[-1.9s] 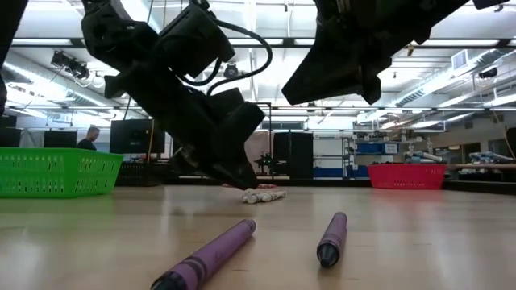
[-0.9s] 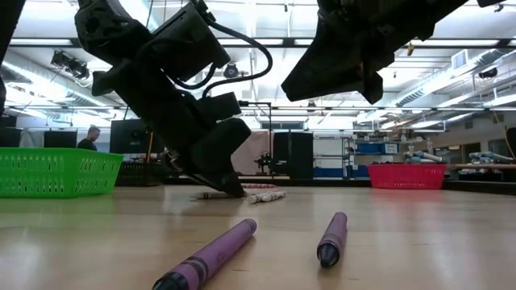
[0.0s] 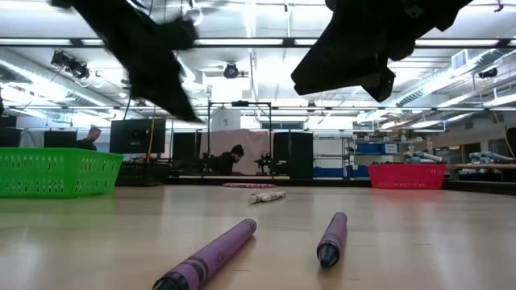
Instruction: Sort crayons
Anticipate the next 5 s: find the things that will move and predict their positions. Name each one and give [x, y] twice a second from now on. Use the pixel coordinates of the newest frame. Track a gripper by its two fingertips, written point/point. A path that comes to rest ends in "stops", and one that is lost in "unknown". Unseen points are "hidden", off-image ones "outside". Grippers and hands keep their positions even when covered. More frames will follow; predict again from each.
white crayon: [179, 118] [45, 101] hidden hidden hidden hidden hidden hidden hidden hidden hidden
white crayon: [262, 197] [262, 197] [262, 197] [262, 197] [262, 197] [262, 197] [262, 197] [259, 195] [256, 192] [253, 189] [232, 138]
white crayon: [273, 196] [273, 196] [273, 196] [273, 196] [273, 196] [273, 196] [273, 196] [278, 196] [283, 197] [288, 198] [295, 214]
robot's left gripper: [197, 120]/[198, 120] [73, 113]/[73, 113] [59, 167]/[59, 168] [112, 103]/[111, 96] [222, 113]/[225, 105] [249, 163]/[260, 162] [252, 197]/[265, 197] [256, 194]/[269, 194] [251, 203]/[257, 204] [247, 193]/[250, 194] [228, 139]/[230, 139]
robot's right gripper: [294, 81]/[298, 90] [292, 72]/[295, 83] [290, 65]/[293, 77] [294, 72]/[296, 83] [359, 104]/[361, 109] [366, 81]/[369, 87] [364, 78]/[367, 84] stops

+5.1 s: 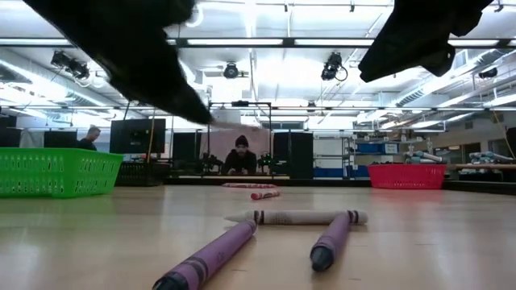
white crayon: [227, 125] [71, 118] hidden hidden hidden hidden hidden hidden hidden hidden hidden
white crayon: [297, 217] [298, 218] [298, 218] [298, 218] [298, 218] [298, 218] [298, 218] [260, 213] [105, 93] hidden hidden
robot's left gripper: [214, 118]/[215, 118] [59, 107]/[59, 108] [44, 154]/[43, 157] [91, 109]/[84, 103] [258, 117]/[258, 103] [311, 171]/[325, 168] [310, 213]/[322, 220] [272, 208]/[273, 209] [120, 93]/[119, 93] [65, 143]/[64, 144] [61, 163]/[55, 166]
robot's right gripper: [361, 73]/[363, 80] [350, 54]/[352, 63] [347, 49]/[349, 58] [347, 49]/[349, 58] [346, 47]/[347, 56] [346, 48]/[348, 57] [346, 46]/[347, 56] [348, 46]/[349, 56] [349, 46]/[350, 56] [346, 44]/[347, 54] [344, 46]/[345, 55]

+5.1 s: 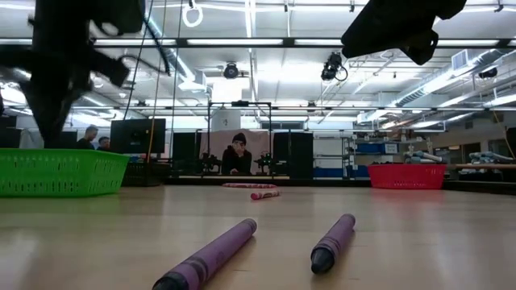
robot's left gripper: [58, 139]/[52, 141] outside outside outside outside outside [57, 114]/[57, 114] [70, 170]/[70, 172] [65, 139]/[66, 141] outside outside
robot's right gripper: [344, 46]/[345, 55] [353, 46]/[352, 55] [301, 36]/[301, 43] [279, 36]/[280, 43] [280, 32]/[281, 40] [280, 31]/[281, 39] [278, 26]/[279, 34] [280, 24]/[279, 33] [280, 26]/[279, 34] [280, 24]/[280, 33] [276, 14]/[275, 23]

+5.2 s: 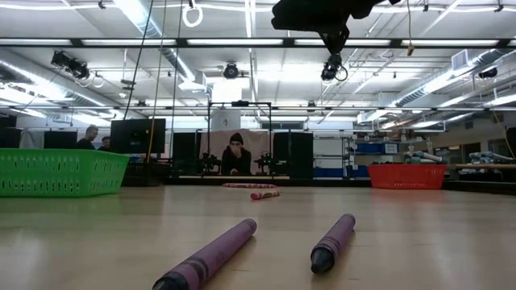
robot's left gripper: outside outside outside outside outside outside outside [89, 112]/[91, 111] [84, 144]/[83, 145] [94, 79]/[95, 76] outside
robot's right gripper: [276, 14]/[275, 23] [276, 15]/[276, 24] [276, 15]/[276, 24] [276, 15]/[276, 24] [276, 15]/[276, 24] [276, 15]/[276, 24] [276, 15]/[275, 24] [276, 14]/[275, 24] [277, 17]/[276, 26] [277, 16]/[276, 25] outside

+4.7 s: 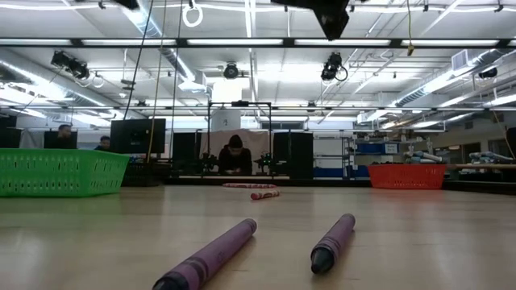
purple crayon: hidden hidden hidden hidden hidden hidden hidden [23, 131] [173, 169] [322, 206] [322, 206]
robot's left gripper: [142, 18]/outside outside outside outside outside outside outside [21, 135]/outside [329, 156]/[331, 155] [301, 184]/[308, 182] outside
robot's right gripper: outside/[273, 0] outside outside outside outside outside outside outside outside outside outside

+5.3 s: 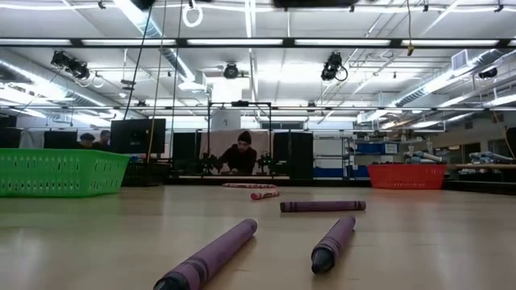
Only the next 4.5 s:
purple crayon: [322, 206] [322, 206] [322, 206] [299, 161] [258, 121] [159, 118] hidden hidden hidden hidden
black plastic basket: [137, 174] [137, 174] [137, 174] [137, 174] [137, 174] [137, 174] [137, 174] [137, 174] [137, 174] [156, 174]
robot's left gripper: outside [325, 130]/[340, 125] [328, 195]/[344, 197] [322, 215]/[323, 215] [258, 116]/[258, 116] [158, 115]/[158, 115] [133, 151]/[134, 152] [139, 174]/[141, 174] [141, 178]/[145, 178] [190, 119]/[197, 113]
robot's right gripper: [273, 5]/[273, 8] outside outside outside outside [331, 64]/[332, 66] [308, 68]/[310, 71] outside outside [286, 1]/outside

